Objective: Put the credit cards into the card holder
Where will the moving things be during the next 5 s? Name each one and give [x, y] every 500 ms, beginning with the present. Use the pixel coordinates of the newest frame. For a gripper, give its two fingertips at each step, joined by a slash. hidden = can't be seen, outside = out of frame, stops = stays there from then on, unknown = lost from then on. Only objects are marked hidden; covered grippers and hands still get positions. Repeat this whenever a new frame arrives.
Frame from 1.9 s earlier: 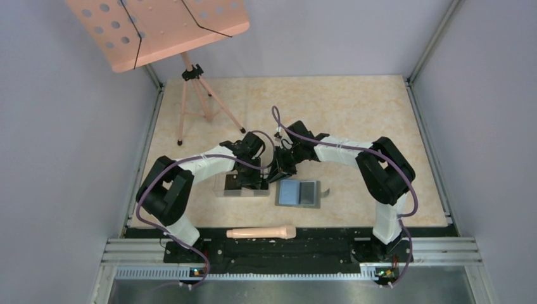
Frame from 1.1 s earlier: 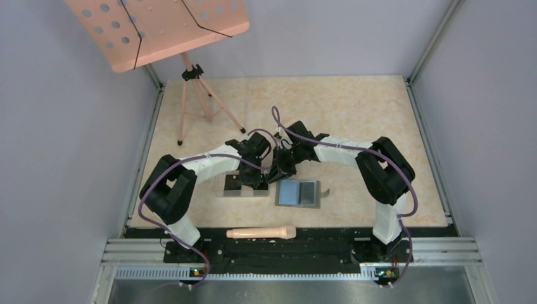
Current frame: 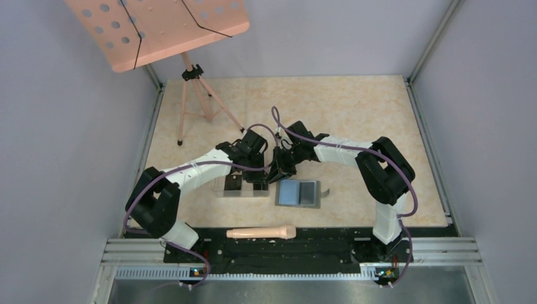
grey card holder with blue sleeves: [298, 193] [298, 193] [298, 193] [298, 193] [298, 193] [298, 193] [298, 193] [299, 194] [312, 195] stops
black credit card: [260, 181] [260, 181] [270, 174] [285, 167] [290, 167] [299, 172] [315, 182] stops
robot's left gripper: [262, 182]/[265, 182] [260, 181]/[260, 181] [259, 165]/[259, 165] [282, 168]/[282, 168] [284, 169]/[284, 169] [278, 177]/[286, 174] [281, 184]/[294, 183] [275, 193]/[286, 192] [288, 196]/[298, 195] [283, 199]/[288, 199] [285, 200]/[288, 200]
robot's right gripper: [267, 182]/[268, 182] [266, 182]/[271, 183] [272, 164]/[284, 166] [289, 169]/[292, 172] [290, 165]/[290, 165] [303, 170]/[303, 171] [316, 183]/[316, 183] stops

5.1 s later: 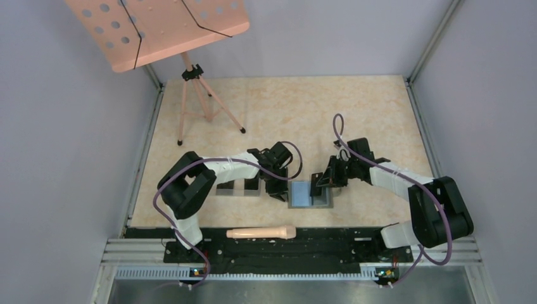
black credit card: [316, 185] [314, 188] [313, 191] [312, 193] [311, 194] [308, 195] [304, 196] [307, 196] [312, 196] stops
robot's right gripper: [318, 184]/[318, 184] [315, 188]/[316, 188] [315, 191]/[315, 191] [313, 193]/[314, 193] [313, 196]/[313, 196] [310, 195]/[310, 195] [304, 196]/[304, 196] [301, 196]/[311, 198] [303, 195]/[318, 196] [306, 193]/[323, 192] [302, 197]/[316, 197]

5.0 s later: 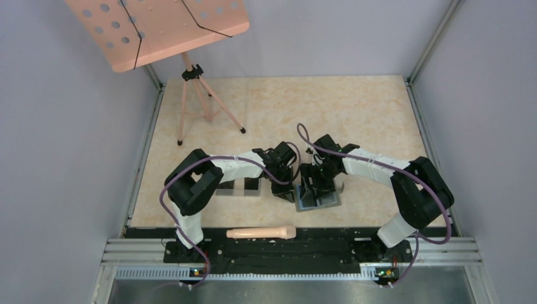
grey card holder with blue sleeves: [318, 197] [311, 197] [312, 197] [313, 198] [312, 199] [314, 200] [315, 202] [308, 199] [293, 194] stops
black credit card: [312, 197] [304, 197] [304, 197] [304, 197] [304, 197] [305, 198] [308, 199] [302, 197] [289, 192] hidden hidden
robot's left gripper: [294, 201]/[294, 201] [290, 202]/[290, 202] [287, 195]/[293, 195] [299, 191]/[305, 191] [296, 196]/[302, 195] [297, 197]/[302, 196] [305, 193]/[309, 193] [298, 194]/[298, 194] [289, 189]/[294, 189] [308, 196]/[315, 195] [298, 178]/[305, 176]
robot's right gripper: [301, 198]/[315, 197] [301, 198]/[308, 198] [302, 197]/[311, 197] [311, 203]/[313, 203] [312, 205]/[313, 205] [312, 206]/[313, 206] [310, 205]/[312, 205] [309, 193]/[312, 193] [313, 190]/[316, 190] [317, 187]/[321, 188] [309, 181]/[316, 181]

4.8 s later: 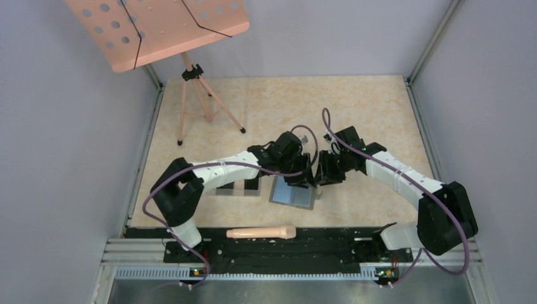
robot's left gripper: [308, 186]/[316, 185] [261, 174]/[267, 170] [241, 181]/[248, 179] [243, 187]/[248, 185] [245, 187]/[245, 187] [245, 186]/[245, 186] [245, 187]/[247, 186] [245, 187]/[245, 187] [253, 181]/[253, 181] [255, 183]/[255, 183] [248, 176]/[248, 176]
robot's right gripper: [314, 183]/[320, 184] [283, 180]/[291, 180] [258, 185]/[265, 186] [256, 185]/[259, 186] [257, 186]/[259, 186] [257, 186]/[259, 186] [257, 186]/[259, 186] [257, 186]/[259, 186] [257, 186]/[259, 186] [257, 187]/[259, 187] [256, 177]/[265, 178]

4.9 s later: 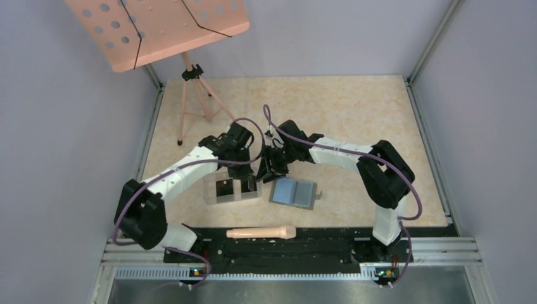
grey card holder with blue sleeves: [293, 193] [293, 193] [293, 193] [293, 193] [293, 193] [296, 194] [303, 195] stops
black credit card: [251, 182] [270, 176] [284, 172] [287, 176] [302, 183] [311, 187] [315, 188] [314, 190] [311, 192] [309, 194] [307, 196]
robot's left gripper: [249, 178]/[249, 178] [264, 174]/[264, 174] [281, 173]/[281, 173] [276, 175]/[282, 173] [270, 181]/[281, 179] [276, 190]/[283, 189] [280, 194]/[288, 192] [278, 200]/[281, 199] [282, 201]/[283, 201] stops
robot's right gripper: [256, 180]/[263, 181] [282, 166]/[290, 170] [285, 171]/[286, 173] [286, 174]/[286, 174] [306, 181]/[306, 181] [312, 185]/[313, 185] [318, 189]/[318, 189] [315, 188]/[315, 188] [311, 189]/[311, 189] [309, 193]/[309, 194] [307, 196]/[307, 196]

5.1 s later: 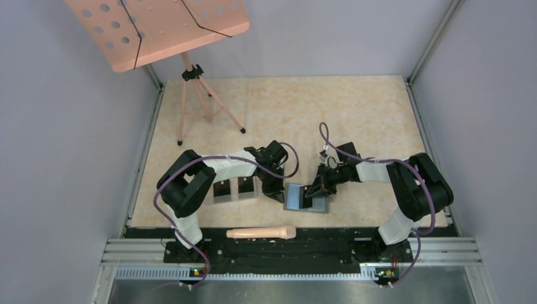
robot's left gripper: [283, 201]/[284, 201] [284, 201]/[284, 201] [285, 201]/[285, 201] [285, 201]/[285, 201] [288, 200]/[288, 200] [290, 200]/[290, 200] [290, 197]/[290, 197] [283, 178]/[292, 176] [239, 181]/[248, 176] [233, 187]/[241, 184] [240, 191]/[244, 190]
robot's right gripper: [306, 196]/[306, 196] [302, 194]/[304, 195] [297, 192]/[309, 193] [304, 193]/[321, 191] [305, 190]/[324, 189] [299, 196]/[312, 196] [298, 194]/[304, 194] [293, 186]/[303, 186] [263, 186]/[273, 186] [250, 189]/[256, 189] [252, 189]/[254, 190]

